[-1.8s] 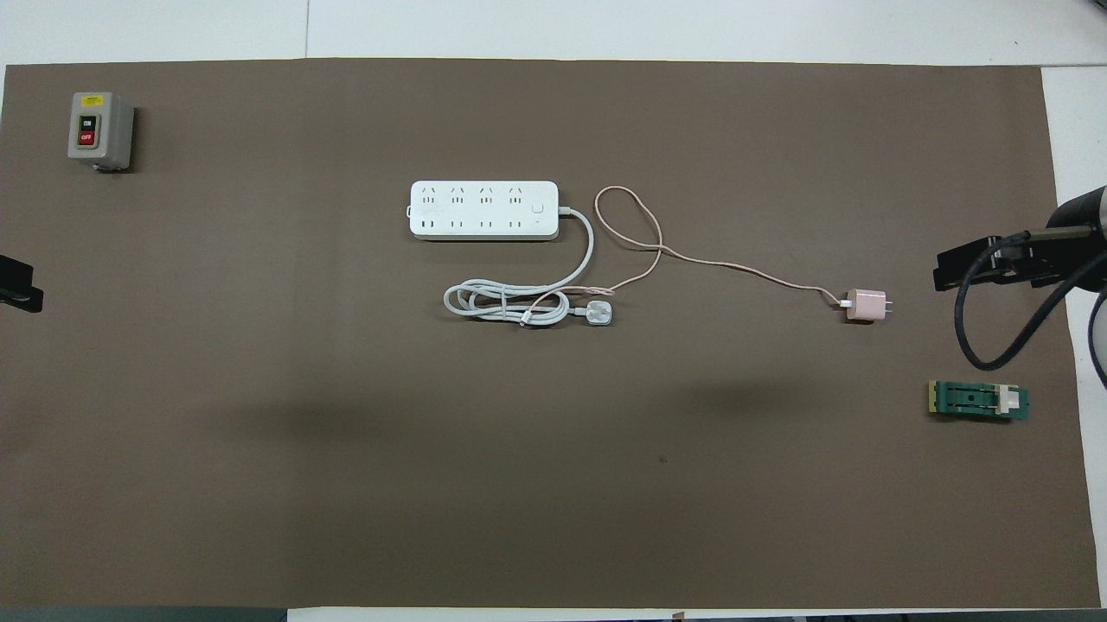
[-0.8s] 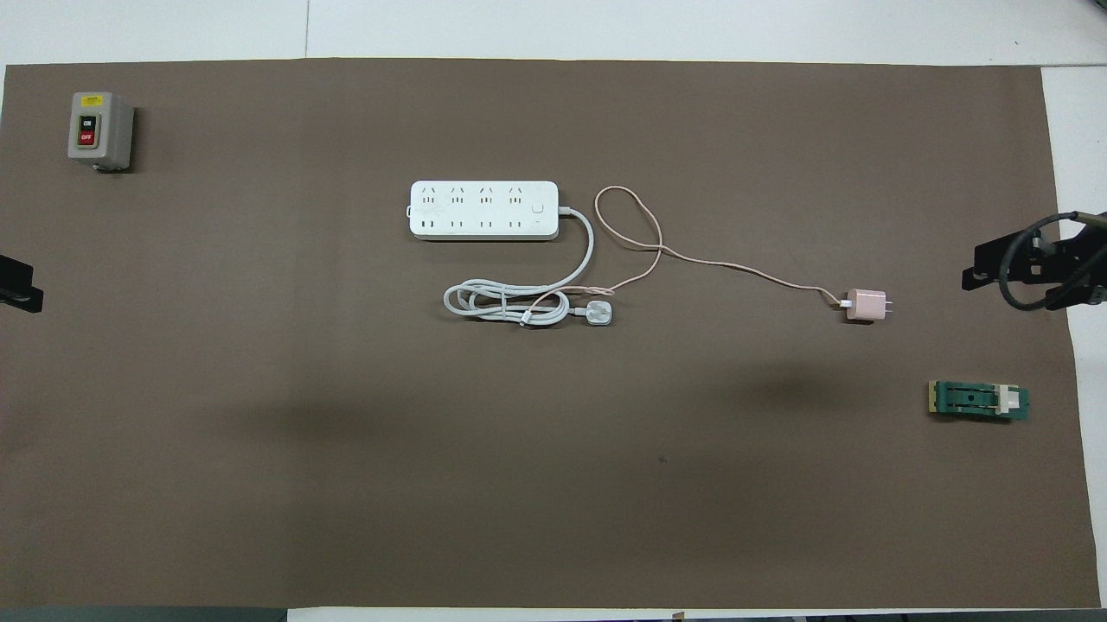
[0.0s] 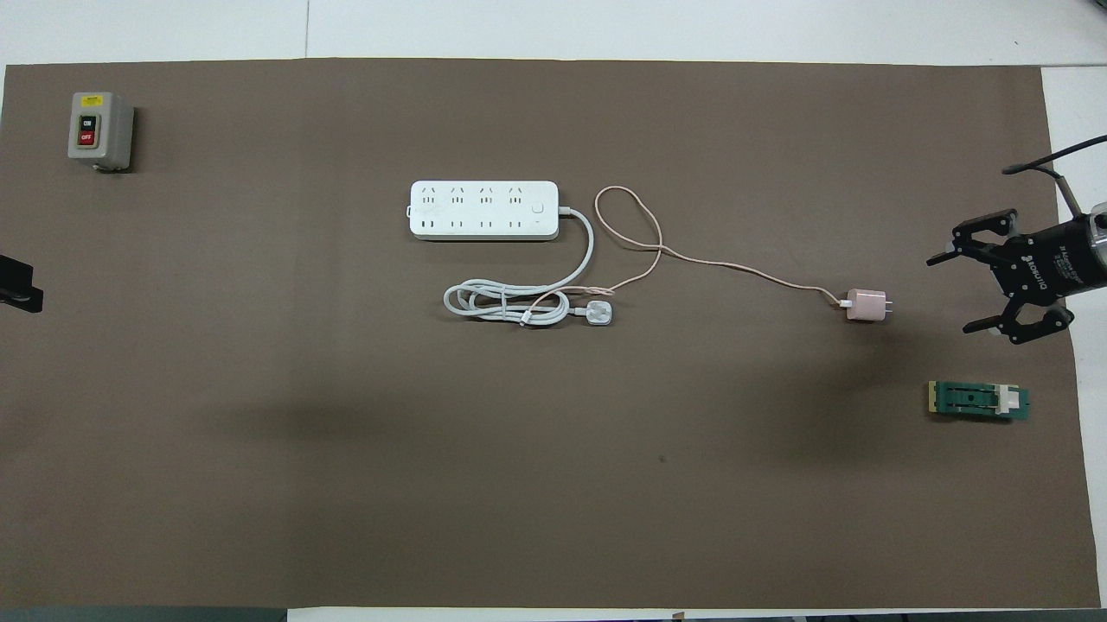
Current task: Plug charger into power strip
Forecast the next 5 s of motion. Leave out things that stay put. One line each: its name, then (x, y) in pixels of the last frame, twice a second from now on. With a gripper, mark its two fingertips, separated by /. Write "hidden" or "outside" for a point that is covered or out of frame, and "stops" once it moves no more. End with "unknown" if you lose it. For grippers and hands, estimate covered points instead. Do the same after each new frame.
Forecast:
pink charger: (867, 306) (867, 306) (867, 306) (867, 306) (867, 306) (866, 307) (854, 305) (823, 290) (747, 259) (659, 240) (548, 246)
robot's left gripper: (29, 302)/outside (29, 302)/outside (29, 302)/outside (29, 302)/outside (29, 302)/outside (29, 302)/outside (29, 302)/outside (29, 302)/outside (62, 299)/outside (118, 296)/(59, 319) (169, 278)/(156, 294)
robot's right gripper: (965, 325)/(931, 264) (913, 336)/(888, 277) (893, 328)/(875, 269) (882, 331)/(865, 274) (876, 334)/(860, 279) (869, 328)/(858, 288) (866, 322)/(858, 292) (826, 305)/(815, 275) (763, 272)/(750, 238) (668, 259)/(658, 221) (547, 271)/(540, 230)

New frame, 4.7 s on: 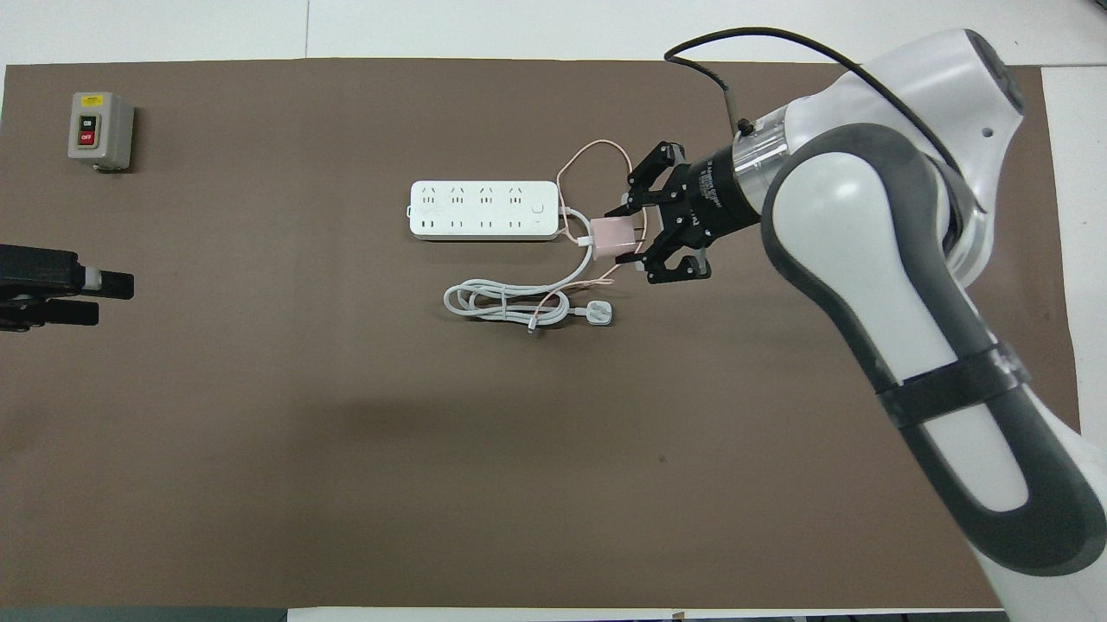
pink charger: (612, 237) (492, 254) (448, 268) (432, 275) (431, 276) (431, 276) (431, 275) (429, 273) (413, 255) (393, 231) (387, 195)
robot's left gripper: (127, 286)/(94, 313) (217, 268)/(217, 281) (322, 271)/(338, 287) (367, 270)/(382, 285) (405, 262)/(413, 275) (423, 263)/(427, 273) (433, 266)/(434, 270) (434, 270)/(435, 274) (411, 245)/(404, 244) (398, 232)/(386, 219) (388, 197)/(379, 177)
robot's right gripper: (617, 261)/(608, 221) (503, 276)/(497, 235) (450, 292)/(448, 252) (438, 299)/(436, 260) (438, 299)/(437, 260) (438, 299)/(437, 260) (438, 297)/(436, 257) (445, 303)/(443, 241) (491, 259)/(496, 180) (609, 221)/(607, 134) (727, 215)/(701, 131)

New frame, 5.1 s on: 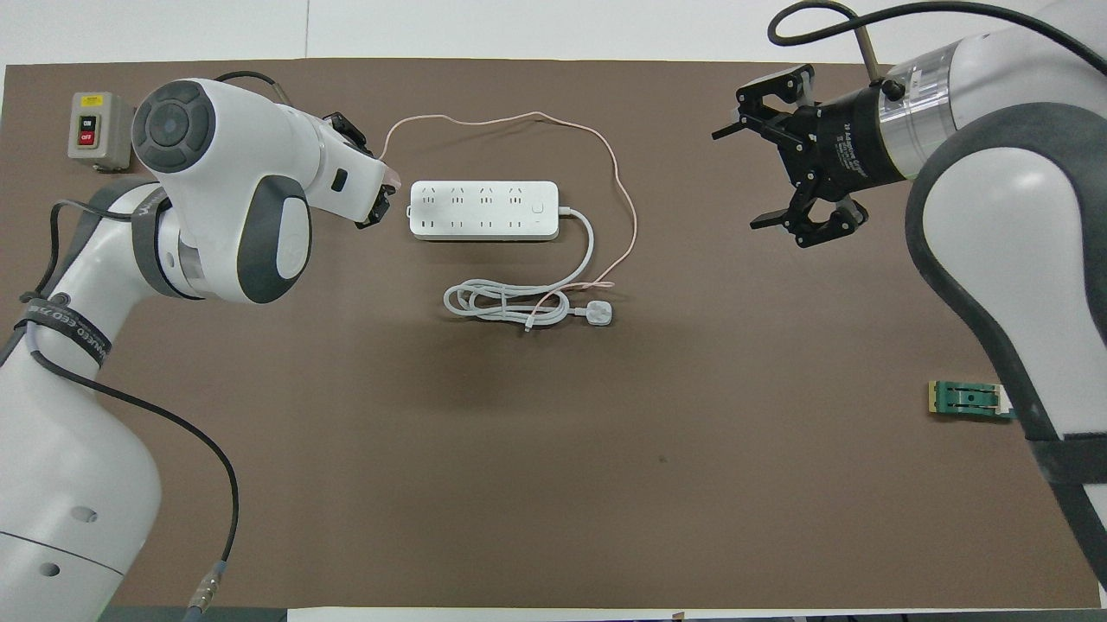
pink charger: (386, 185) (409, 206) (413, 213) (421, 214) (426, 214) (424, 215) (424, 216) hidden hidden hidden (429, 218)
robot's left gripper: (387, 188)/(379, 167) (411, 214)/(405, 194) (414, 220)/(408, 200) (422, 221)/(417, 201) (426, 220)/(421, 200) (420, 218)/(415, 198) (423, 220)/(418, 199) (425, 228)/(421, 208) stops
robot's right gripper: (755, 218)/(720, 138) (854, 215)/(784, 170) (945, 199)/(856, 190) (1020, 203)/(925, 205) (1062, 263)/(962, 266) (1076, 264)/(977, 264) (1078, 262)/(979, 260) (1075, 262)/(976, 261) stops

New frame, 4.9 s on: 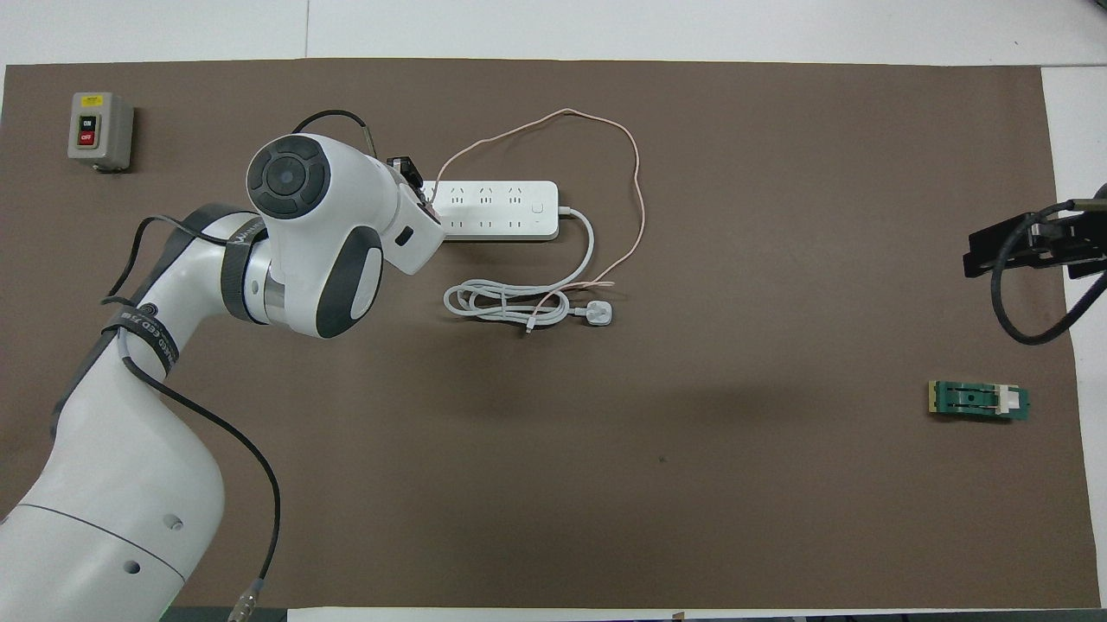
robot's left gripper: (427, 227)/(425, 206) (428, 229)/(426, 209) (428, 227)/(426, 207) (428, 228)/(429, 207) (436, 233)/(437, 209) (436, 243)/(438, 189) (398, 245)/(388, 184) (295, 261)/(254, 207) (155, 282)/(76, 260) (124, 272)/(33, 278) (104, 274)/(11, 284)

